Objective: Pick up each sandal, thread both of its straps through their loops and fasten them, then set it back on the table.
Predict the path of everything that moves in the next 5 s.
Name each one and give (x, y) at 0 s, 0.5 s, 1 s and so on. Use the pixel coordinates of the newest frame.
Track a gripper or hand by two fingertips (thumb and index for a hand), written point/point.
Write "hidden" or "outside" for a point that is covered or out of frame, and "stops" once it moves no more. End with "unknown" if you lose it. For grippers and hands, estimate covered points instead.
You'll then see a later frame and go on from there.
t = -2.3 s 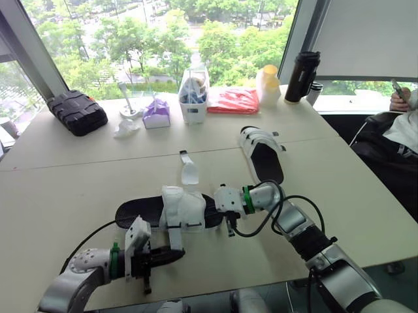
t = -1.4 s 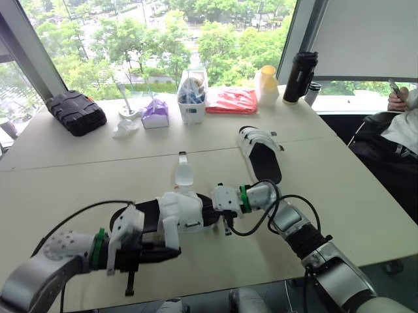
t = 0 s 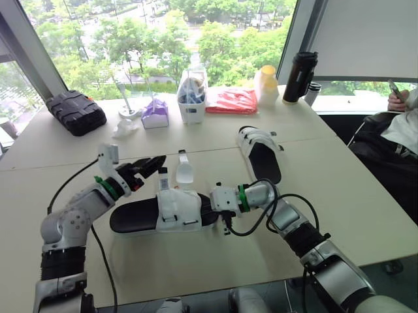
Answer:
left gripper: (166, 156)/(150, 158) (171, 158)/(160, 158) (176, 159)/(170, 157) (178, 160)/(175, 156) (176, 161)/(175, 158) (179, 165)/(177, 163) (184, 173)/(181, 171) (188, 181)/(185, 180) (182, 185)/(180, 183) (159, 173)/(156, 172) (170, 170)/(156, 160)
human hand: (401, 91)/(393, 96) (402, 91)/(393, 96) (402, 91)/(394, 96) (403, 91)/(395, 96) (405, 91)/(396, 97) (404, 91)/(395, 97) (400, 91)/(392, 97) (397, 90)/(389, 97) (386, 89)/(380, 96) stops

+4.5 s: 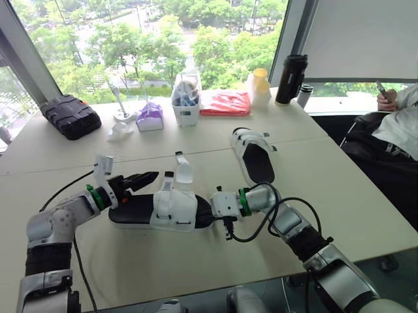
white and black sandal: (163, 211) (162, 211) (162, 211) (162, 213) (161, 220) stops
left gripper: (159, 173)/(156, 172) (170, 170)/(156, 160) (170, 179)/(156, 163) (166, 190)/(154, 172) (159, 199)/(150, 182) (159, 169)/(157, 168) (175, 163)/(172, 161) (185, 161)/(181, 158) (188, 179)/(184, 175) (190, 197)/(187, 192) (187, 210)/(183, 201)

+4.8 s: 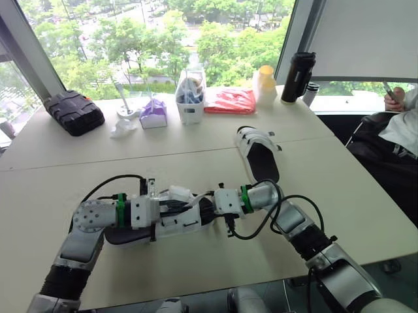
left gripper: (192, 207)/(189, 203) (180, 214)/(175, 199) (168, 220)/(162, 194) (162, 227)/(154, 195) (181, 240)/(170, 215) (200, 252)/(185, 235) (197, 235)/(190, 228) (196, 214)/(194, 212) (199, 200)/(196, 198) (197, 210)/(195, 208) (199, 209)/(196, 207)

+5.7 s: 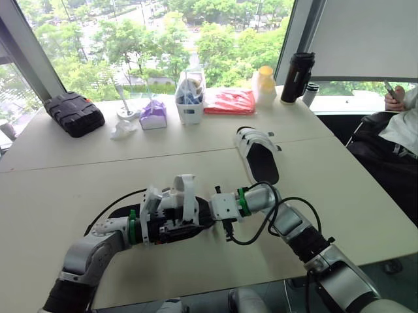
left gripper: (204, 228)/(189, 209) (197, 209)/(184, 195) (198, 204)/(184, 189) (199, 203)/(188, 192) (195, 198)/(193, 196) (195, 197)/(192, 195) (196, 202)/(194, 200) (194, 201)/(191, 199) (194, 200)/(191, 198) (193, 203)/(191, 201) (192, 204)/(190, 202)

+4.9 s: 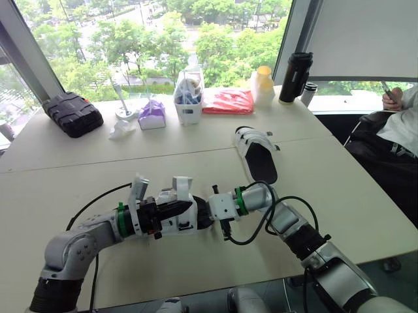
left gripper: (192, 203)/(189, 202) (194, 205)/(191, 203) (194, 210)/(192, 208) (193, 218)/(190, 216) (191, 231)/(184, 216) (180, 258)/(171, 229) (190, 263)/(178, 234) (197, 260)/(183, 234) (198, 249)/(190, 240) (195, 269)/(192, 266) (183, 264)/(181, 261)

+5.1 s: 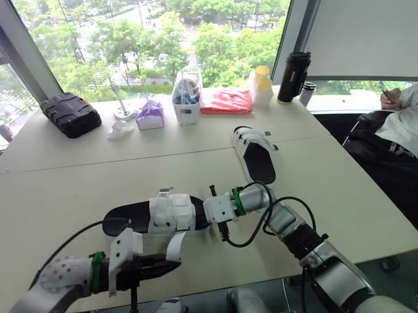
left gripper: (181, 263)/(179, 260) (185, 231)/(183, 228) (192, 214)/(179, 207) (192, 180)/(178, 170) (190, 185)/(178, 169) (186, 186)/(183, 180) (189, 177)/(186, 175) (186, 175)/(184, 173) (185, 175)/(183, 173) (189, 180)/(185, 173) (188, 188)/(179, 168)

